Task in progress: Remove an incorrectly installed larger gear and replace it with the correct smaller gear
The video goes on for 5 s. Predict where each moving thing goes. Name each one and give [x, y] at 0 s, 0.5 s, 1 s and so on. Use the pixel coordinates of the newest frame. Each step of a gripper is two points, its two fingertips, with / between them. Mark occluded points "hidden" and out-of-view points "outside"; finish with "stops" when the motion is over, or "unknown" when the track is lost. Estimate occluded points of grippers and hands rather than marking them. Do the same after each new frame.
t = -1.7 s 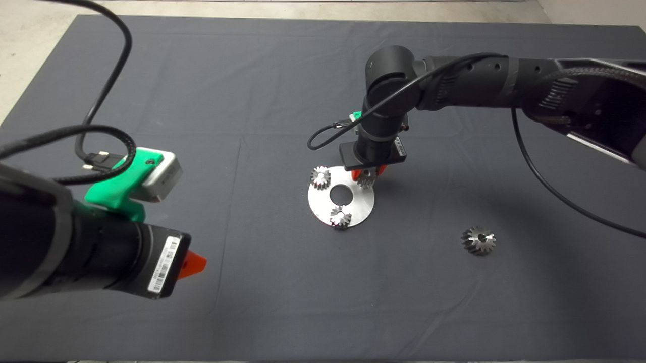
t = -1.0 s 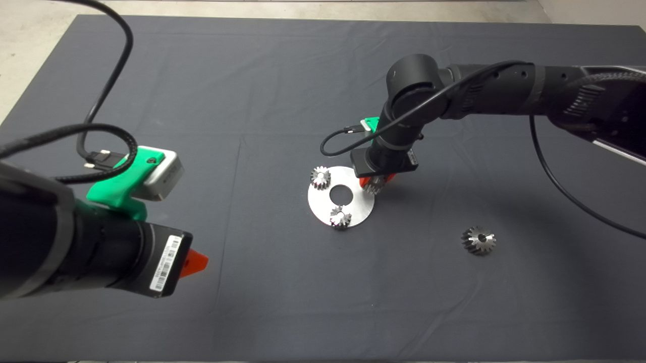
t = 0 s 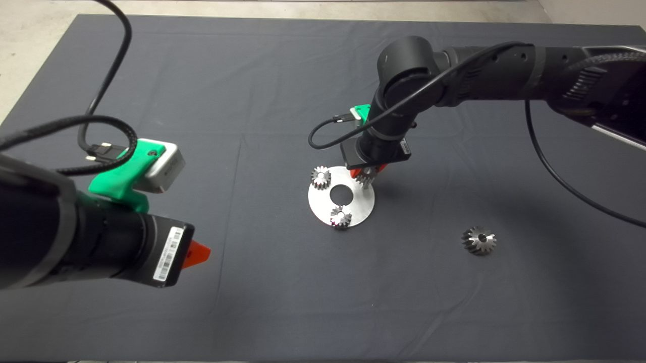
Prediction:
small silver gear: [364, 174] [360, 167] [356, 159] [357, 165] [359, 166] [363, 174] stops
robot's left gripper: [156, 237]/[203, 246] [166, 215]/[211, 222] [169, 205]/[215, 211] stops
robot's right gripper: [365, 178]/[380, 175] [361, 165]/[375, 163] [355, 164]/[370, 162] [357, 170]/[372, 168] [358, 171]/[373, 168] [361, 178]/[376, 176] [365, 184]/[380, 182] [366, 182]/[380, 180] [365, 182]/[380, 180] [367, 177]/[381, 175] [362, 177]/[376, 175]

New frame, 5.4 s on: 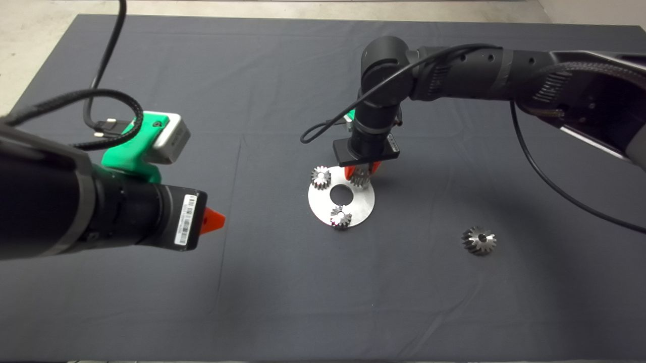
robot's left gripper: [173, 209]/[218, 214] [176, 213]/[220, 219] [176, 212]/[221, 217] [176, 212]/[221, 217] [177, 213]/[221, 218] [179, 215]/[223, 220] [181, 217]/[225, 222] [184, 219]/[227, 224] stops
robot's right gripper: [358, 180]/[373, 177] [372, 177]/[386, 175] [369, 178]/[384, 175] [366, 182]/[380, 179] stops

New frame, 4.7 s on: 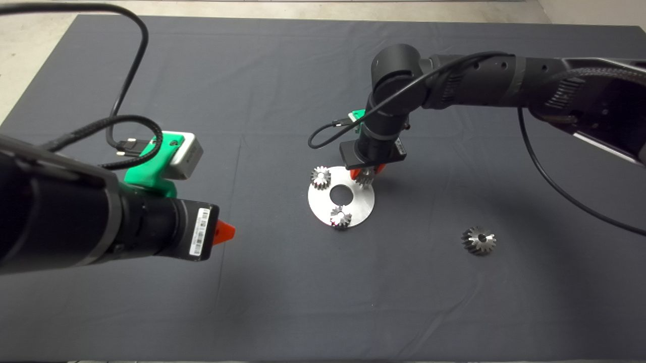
small silver gear: [364, 177] [364, 177] [364, 177] [365, 177] [365, 177] [365, 177] [365, 177] [365, 177] [366, 178] [372, 185] [378, 192]
robot's right gripper: [364, 181]/[378, 178] [364, 181]/[378, 178] [364, 182]/[378, 179] [365, 181]/[379, 179] [366, 181]/[380, 179] [366, 181]/[380, 179] [366, 181]/[380, 179] [366, 181]/[380, 179] [366, 181]/[380, 179] [373, 189]/[388, 187] [379, 195]/[394, 193]

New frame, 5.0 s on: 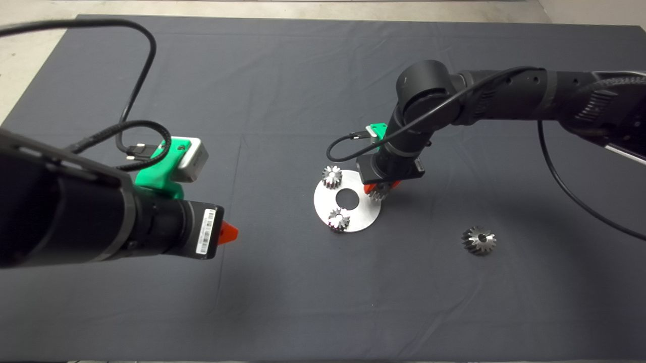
small silver gear: [378, 192] [378, 192] [377, 194] [370, 202] [364, 204] [373, 204] [377, 205] [375, 203] [373, 201] stops
robot's right gripper: [379, 195]/[394, 193] [379, 196]/[394, 194] [377, 198]/[392, 195] [369, 206]/[385, 203] [365, 209]/[380, 205] [371, 207]/[387, 204] [377, 208]/[393, 204] [370, 209]/[386, 205] [370, 204]/[386, 201] stops

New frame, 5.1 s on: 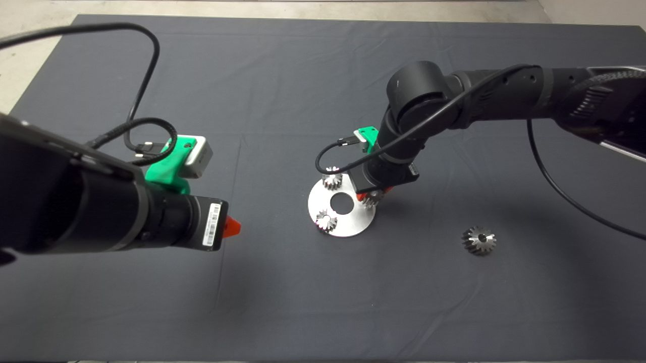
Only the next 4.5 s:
robot's left gripper: [195, 219]/[235, 223] [195, 219]/[235, 223] [196, 219]/[235, 223] [196, 219]/[235, 222] [195, 219]/[235, 222] [196, 224]/[236, 227] [197, 223]/[236, 227] [174, 233]/[215, 236] [162, 258]/[204, 263] [171, 262]/[212, 268]
robot's right gripper: [370, 202]/[386, 198] [370, 201]/[387, 197] [371, 203]/[387, 199] [371, 206]/[387, 202] [370, 209]/[386, 205] [369, 217]/[387, 213] [362, 221]/[387, 215] [369, 144]/[408, 130] [450, 203]/[495, 186] [514, 197]/[564, 192]

